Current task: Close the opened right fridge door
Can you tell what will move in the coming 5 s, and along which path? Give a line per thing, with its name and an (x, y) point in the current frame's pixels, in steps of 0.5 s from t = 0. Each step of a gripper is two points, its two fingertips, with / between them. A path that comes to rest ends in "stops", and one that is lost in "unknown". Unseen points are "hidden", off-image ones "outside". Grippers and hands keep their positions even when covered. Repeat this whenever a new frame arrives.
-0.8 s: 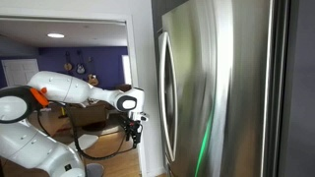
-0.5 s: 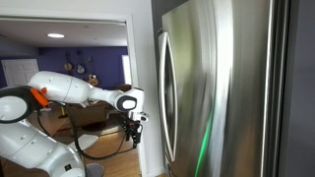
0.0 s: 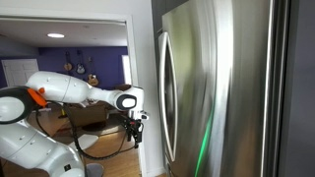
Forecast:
gripper: (136, 148)/(129, 142) (144, 138)/(136, 135) (146, 128)/(139, 129) (153, 120)/(145, 123) (166, 105)/(155, 111) (170, 102)/(159, 107) (168, 104)/(158, 106) (166, 101)/(156, 103) (170, 98)/(161, 101) (176, 97)/(167, 100) (182, 95)/(173, 97)

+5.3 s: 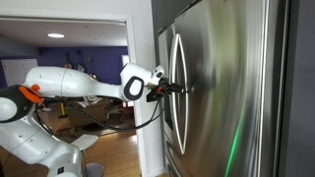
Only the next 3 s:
gripper: (185, 93)/(176, 96) (190, 93)/(181, 94) (189, 90)/(180, 92) (182, 87)/(174, 88) (171, 90)/(163, 91) (150, 89)/(143, 89) (144, 88)/(139, 88)

